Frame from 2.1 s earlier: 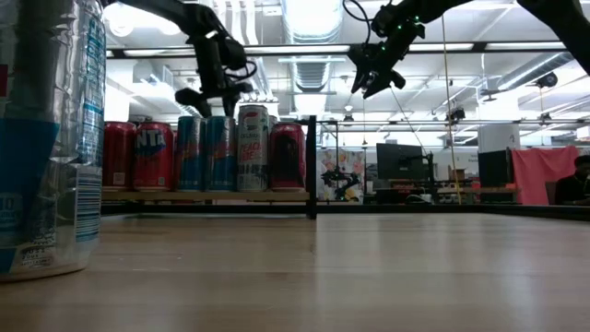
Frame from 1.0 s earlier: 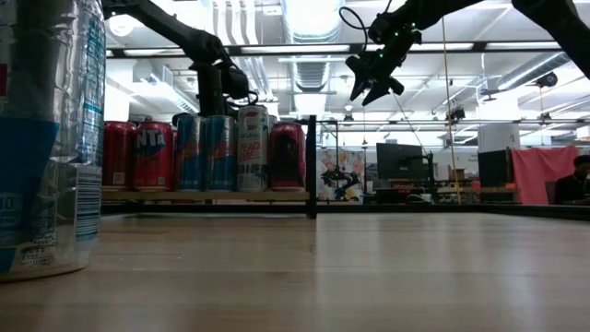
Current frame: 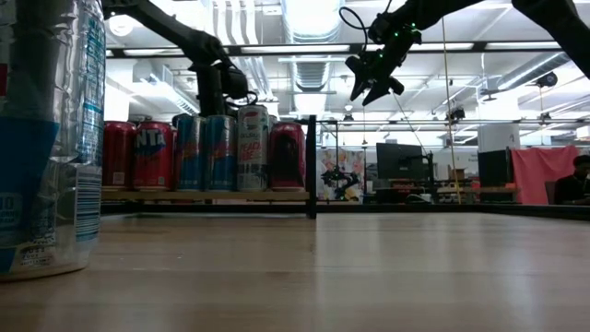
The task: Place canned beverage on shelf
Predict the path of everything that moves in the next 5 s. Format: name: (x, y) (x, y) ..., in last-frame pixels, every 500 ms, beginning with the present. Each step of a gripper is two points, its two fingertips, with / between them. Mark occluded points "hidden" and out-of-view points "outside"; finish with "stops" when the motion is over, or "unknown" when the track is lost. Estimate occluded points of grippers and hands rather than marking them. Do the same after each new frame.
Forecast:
robot's left gripper: (206, 156)/(224, 154) (206, 163)/(223, 161) (207, 163)/(224, 161) (212, 147)/(228, 142) (203, 152)/(221, 146) (202, 163)/(220, 158) (203, 164)/(222, 159) (201, 166)/(221, 161) (202, 169)/(221, 163) stops

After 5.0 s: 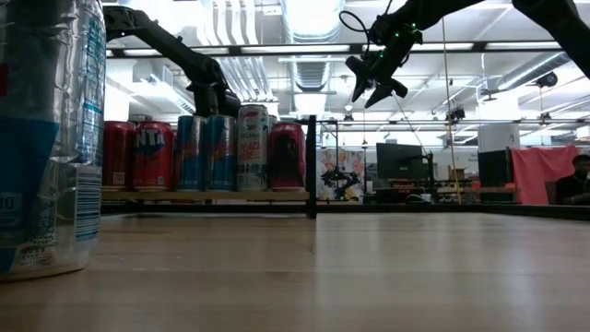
robot's right gripper: (352, 101)/(363, 106) (352, 101)/(363, 106) (352, 101)/(363, 106) (352, 101)/(363, 106) (352, 101)/(363, 106) (352, 101)/(363, 106) (351, 101)/(363, 106) (354, 97)/(366, 104) (366, 88)/(380, 96) stops

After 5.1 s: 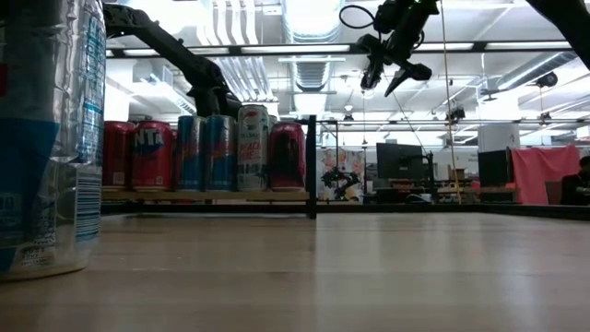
robot's left gripper: (206, 179)/(229, 173) (204, 183)/(227, 178) (206, 184)/(226, 180) (209, 184)/(226, 180) (209, 181)/(226, 177) (210, 174)/(227, 170) (210, 171)/(227, 166) (211, 167)/(228, 163) (211, 163)/(228, 159) (210, 156)/(226, 152) (211, 155)/(227, 150)
robot's right gripper: (369, 88)/(383, 95) (370, 89)/(384, 96) (370, 89)/(384, 96) (370, 89)/(384, 96) (370, 89)/(384, 96) (370, 89)/(384, 96) (370, 89)/(384, 96) (370, 89)/(384, 96) (370, 89)/(384, 96) (365, 87)/(379, 94) (311, 87)/(317, 98)

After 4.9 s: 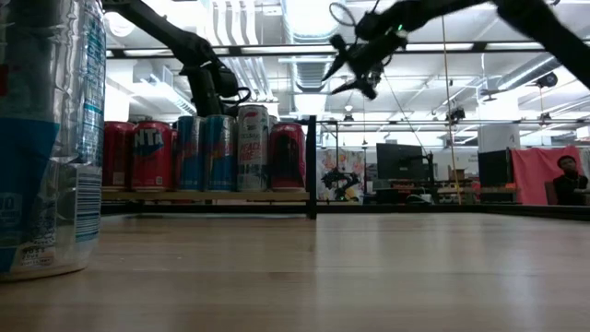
slim blue and silver can: hidden hidden hidden hidden (227, 108) (233, 63) (248, 42) (254, 32) (253, 30) (249, 27) (248, 22)
robot's left gripper: (211, 155)/(227, 151) (214, 153)/(229, 148) (217, 141)/(232, 137) (220, 131)/(233, 127) (217, 91)/(229, 85) (221, 45)/(233, 36) (236, 22)/(249, 13) (241, 14)/(256, 4) (246, 17)/(260, 6) (244, 15)/(258, 4) (243, 8)/outside
robot's right gripper: (321, 81)/(329, 92) (305, 103)/(310, 112) (303, 104)/(309, 113) (303, 103)/(308, 112) (295, 86)/(300, 96) (271, 60)/(273, 70) (264, 32)/(262, 47) (262, 26)/(260, 43) (261, 20)/(258, 36) (268, 20)/(264, 37) (298, 4)/(294, 12)

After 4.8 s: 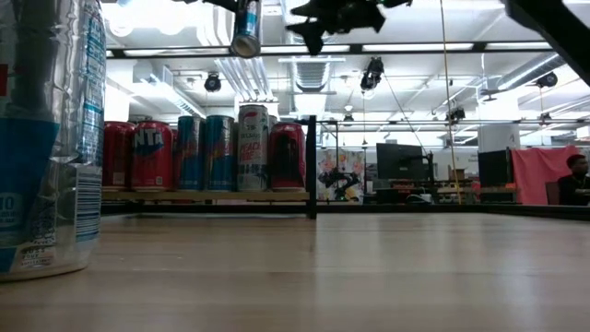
slim blue and silver can: (247, 26) (249, 15) (250, 4) (259, 0) (272, 0) (290, 2) (311, 6) (307, 23) (304, 28) (304, 28) (304, 33)
robot's left gripper: (241, 12)/outside (247, 0)/outside outside outside outside outside outside outside outside outside outside
robot's right gripper: (289, 13)/(284, 27) (296, 19)/(295, 19) (319, 7)/(319, 7) outside/(313, 3) outside/(282, 10) outside/(263, 7) outside/(288, 12) (288, 18)/(290, 32) (280, 25)/(282, 36) (281, 29)/(283, 39) (281, 30)/(283, 40)

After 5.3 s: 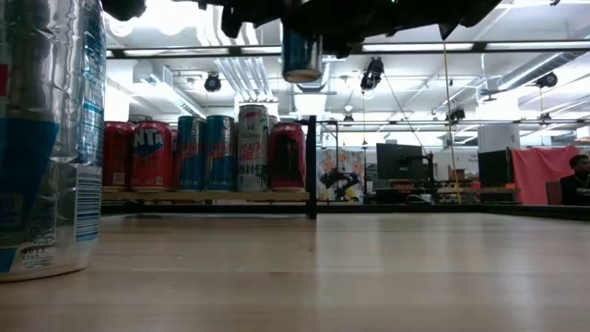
slim blue and silver can: (302, 38) (214, 30) (182, 30) (151, 30) (138, 33) (146, 60) (163, 98) (172, 127) (174, 147) (178, 146) (182, 145)
robot's left gripper: outside (222, 1)/outside (170, 2)/outside (148, 5)/(161, 1) (143, 5)/(156, 0) (151, 29)/(164, 21) (168, 74)/(184, 66) (173, 102)/(191, 99) (179, 121)/(198, 119) stops
robot's right gripper: (280, 24)/(283, 40) (278, 19)/(282, 34) (242, 57)/(244, 59) (207, 83)/(207, 83) (194, 91)/(194, 91) (210, 76)/(210, 76) (238, 30)/(238, 30) (251, 35)/(251, 35) stops

